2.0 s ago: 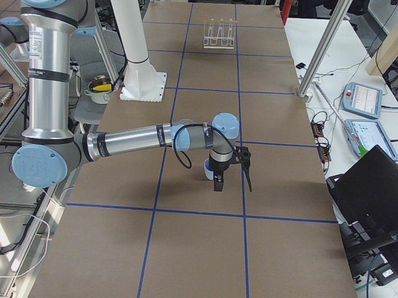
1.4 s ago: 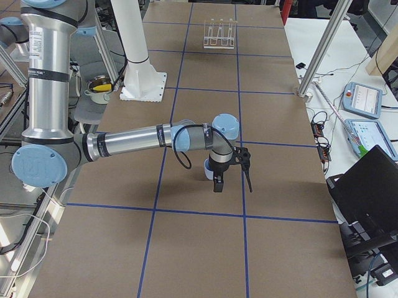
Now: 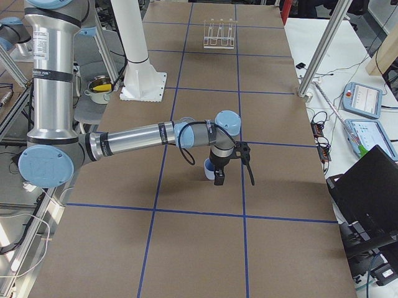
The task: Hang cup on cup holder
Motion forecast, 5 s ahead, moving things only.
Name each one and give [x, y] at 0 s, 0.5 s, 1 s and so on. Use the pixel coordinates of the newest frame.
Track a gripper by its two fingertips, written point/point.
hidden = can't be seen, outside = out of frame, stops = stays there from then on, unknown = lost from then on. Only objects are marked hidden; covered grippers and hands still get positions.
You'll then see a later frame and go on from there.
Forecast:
light blue cup: [211, 169] [211, 169] [211, 169] [212, 169] [212, 170] [212, 166] [213, 160] hidden hidden hidden hidden
robot's left gripper: outside outside outside outside outside outside outside outside [233, 1]/[233, 4] [234, 8]/[236, 9] [229, 19]/[233, 17]
robot's right gripper: [214, 165]/[217, 184] [212, 163]/[214, 181] [216, 161]/[218, 179] [220, 166]/[221, 184] [216, 164]/[217, 181] [214, 172]/[214, 177] [214, 167]/[214, 168] [225, 137]/[225, 138] [231, 97]/[231, 98] [233, 72]/[233, 72] [230, 56]/[230, 57]

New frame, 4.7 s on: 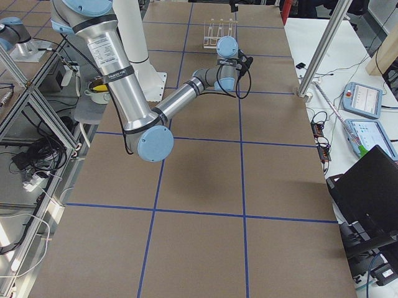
light blue cup: hidden hidden hidden [214, 20] [213, 16] [211, 13] [210, 11] [210, 11] [210, 11] [211, 10] [214, 11]
robot's left gripper: [231, 14]/[234, 13] [230, 22]/[234, 18] [228, 23]/[233, 16] [224, 22]/[231, 13] [220, 20]/[227, 9] [215, 19]/[221, 5] [212, 18]/[220, 2] [210, 19]/[219, 3] [208, 19]/[217, 4] stops
robot's right gripper: [232, 64]/[231, 65] [228, 48]/[228, 49] [219, 36]/[219, 37] [210, 26]/[209, 27] [207, 22]/[207, 22] [207, 20]/[206, 21] [205, 18]/[204, 19] [206, 19]/[205, 20] [206, 19]/[205, 20] [206, 19]/[206, 20] [211, 16]/[205, 24]

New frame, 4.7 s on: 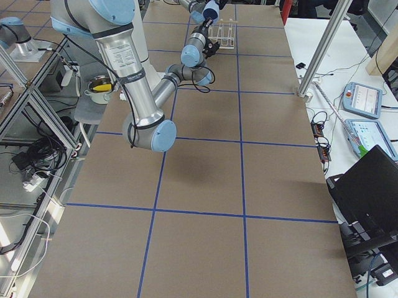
light blue cup: [211, 10] [217, 11] [224, 13] [230, 13] [237, 9] [245, 5] [250, 3] [243, 8] [237, 13] [233, 18] [231, 21]
robot's left gripper: [208, 17]/[216, 5] [207, 15]/[215, 4] [214, 16]/[220, 5] [234, 17]/[237, 8] [244, 5]/[246, 2] outside outside outside/[241, 3] [237, 8]/[237, 12] [233, 14]/[234, 19] [232, 17]/[232, 22]
robot's right gripper: [208, 18]/[206, 21] [213, 17]/[204, 29] [215, 30]/[207, 45] [228, 64]/[225, 82] [237, 106]/[237, 124] [241, 141]/[245, 160] [244, 156]/[250, 174] [246, 160]/[251, 179] [245, 160]/[250, 179] stops

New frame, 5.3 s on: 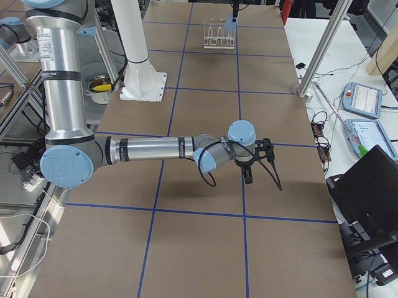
light blue cup: [231, 22] [230, 25] [230, 28] [229, 31] [229, 34] stops
robot's left gripper: [232, 18]/[232, 23] [232, 20]/[232, 25] [231, 23]/[231, 28] [231, 25]/[230, 30] [231, 24]/[231, 30] [232, 17]/[231, 23] [235, 1]/[232, 7] outside/[228, 4] stops
robot's right gripper: [243, 160]/[248, 179] [243, 159]/[248, 179] [243, 159]/[248, 178] [243, 159]/[248, 178] [243, 159]/[248, 178] [243, 157]/[248, 176] [239, 151]/[243, 169] [232, 152]/[237, 170] [226, 157]/[229, 176] [222, 157]/[225, 176] [221, 155]/[224, 173]

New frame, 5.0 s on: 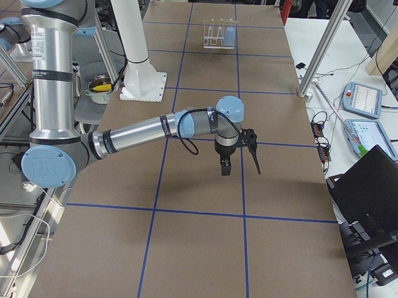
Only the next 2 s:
robot's left gripper: outside/[226, 3] outside/[229, 0] outside outside outside

